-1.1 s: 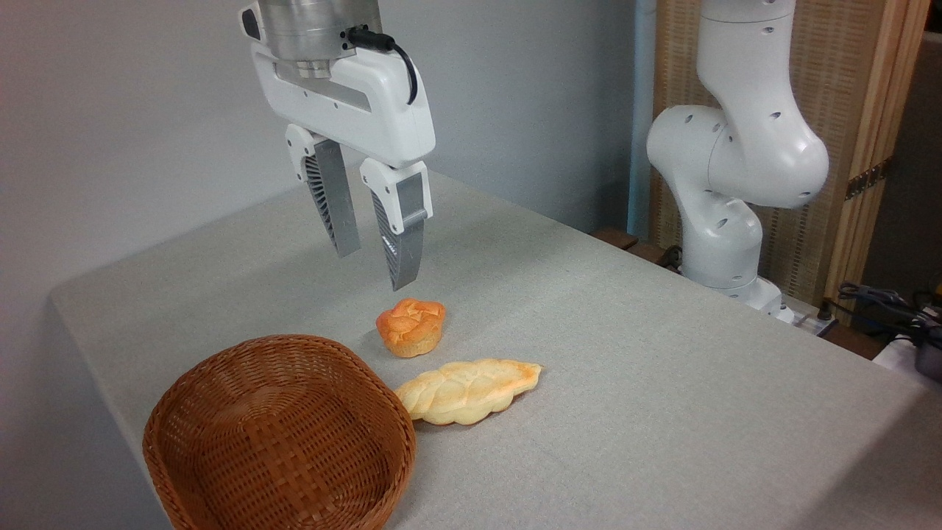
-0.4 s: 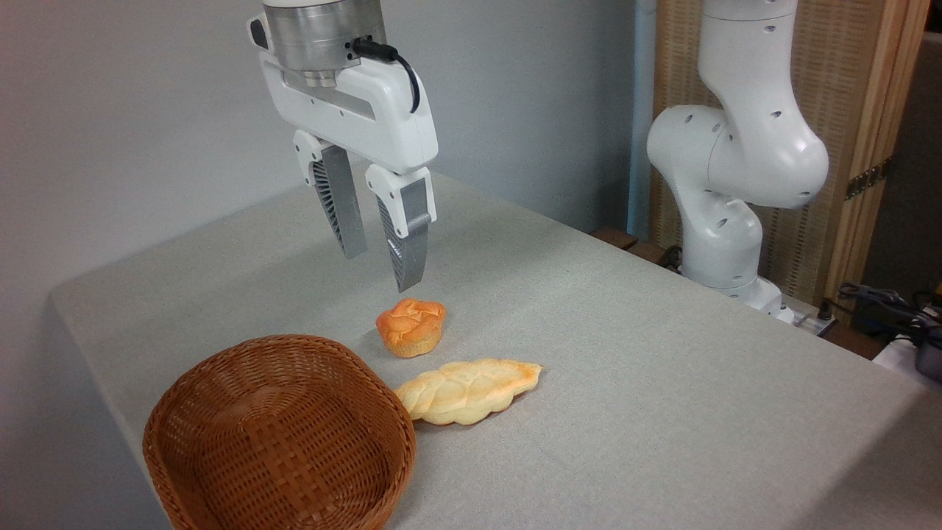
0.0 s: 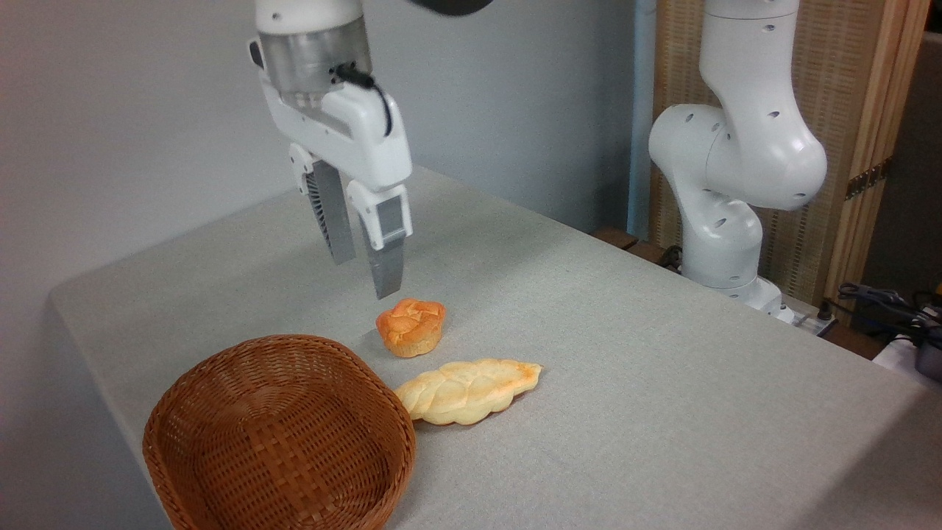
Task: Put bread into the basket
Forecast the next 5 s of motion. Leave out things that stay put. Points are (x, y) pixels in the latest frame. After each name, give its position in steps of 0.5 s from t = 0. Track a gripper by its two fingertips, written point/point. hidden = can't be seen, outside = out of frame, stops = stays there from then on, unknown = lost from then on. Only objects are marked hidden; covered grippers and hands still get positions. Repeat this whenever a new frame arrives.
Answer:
round orange-topped bread roll: (411, 327) (411, 327) (411, 328) (411, 330) (410, 329) (396, 328) (330, 333) (263, 339) (259, 369) (254, 399) (253, 405)
robot gripper: (346, 261)/(389, 294) (364, 280)/(392, 313) (385, 298)/(407, 331) (399, 309)/(418, 343) (400, 311)/(417, 342) (390, 318)/(401, 336) (325, 320)/(335, 340) (259, 322)/(269, 343) (250, 327)/(264, 353) (242, 332)/(259, 363) (311, 269)/(347, 300)

